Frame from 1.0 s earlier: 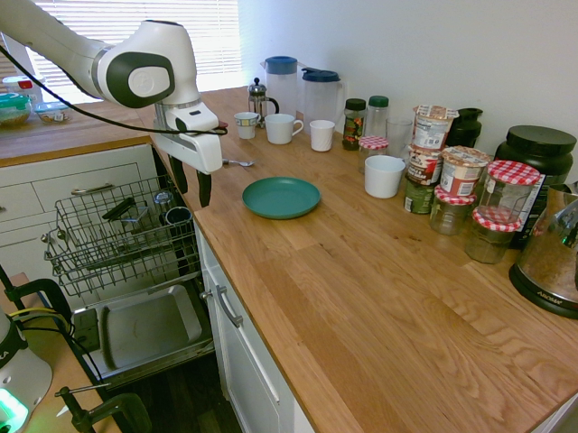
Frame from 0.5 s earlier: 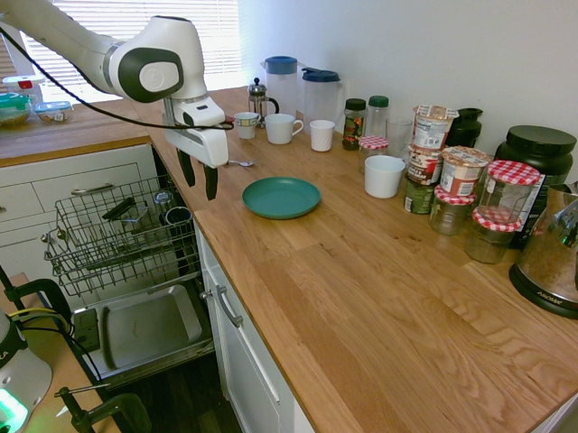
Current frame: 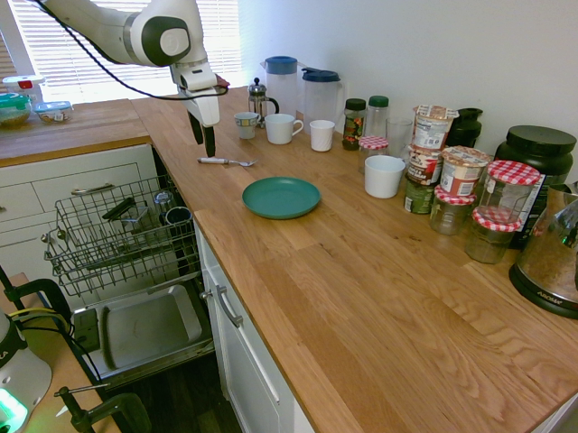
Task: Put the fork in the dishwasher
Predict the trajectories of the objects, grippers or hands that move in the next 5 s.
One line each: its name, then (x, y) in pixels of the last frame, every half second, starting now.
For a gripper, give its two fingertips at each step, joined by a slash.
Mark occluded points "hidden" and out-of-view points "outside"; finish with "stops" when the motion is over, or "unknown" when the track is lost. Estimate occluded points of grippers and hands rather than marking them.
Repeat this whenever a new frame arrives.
metal fork with white handle: (226, 162) (226, 162) (226, 162) (226, 162) (226, 162) (226, 162) (226, 162) (226, 162) (227, 161) (184, 146) (135, 140)
gripper: (213, 154)/(203, 142) (226, 147)/(225, 136) (219, 153)/(225, 140) (220, 163)/(229, 152) (223, 164)/(233, 153) (224, 164)/(234, 154) (224, 164)/(234, 155) (227, 163)/(231, 158) (229, 160)/(230, 159) (209, 136)/(209, 136) (137, 140)/(137, 140)

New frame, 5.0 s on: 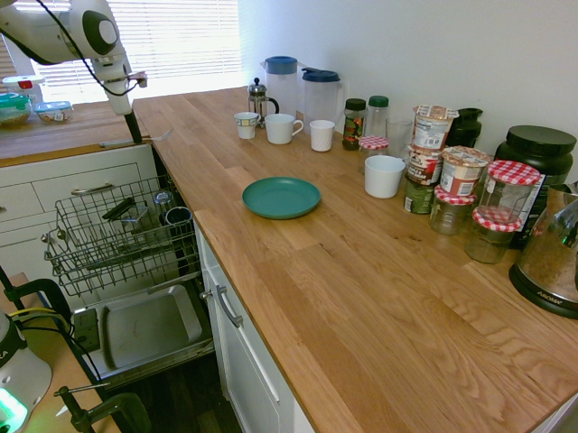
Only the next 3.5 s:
metal fork with white handle: (135, 140) (119, 181) (132, 212) (129, 229) (124, 243) (127, 253) (130, 258) (130, 258)
gripper: (137, 140)/(137, 140) (122, 181)/(122, 181) (137, 214)/(137, 213) (123, 223)/(123, 223) (124, 242)/(124, 242) (127, 244)/(127, 244) (126, 244)/(125, 242) (120, 220)/(119, 212)

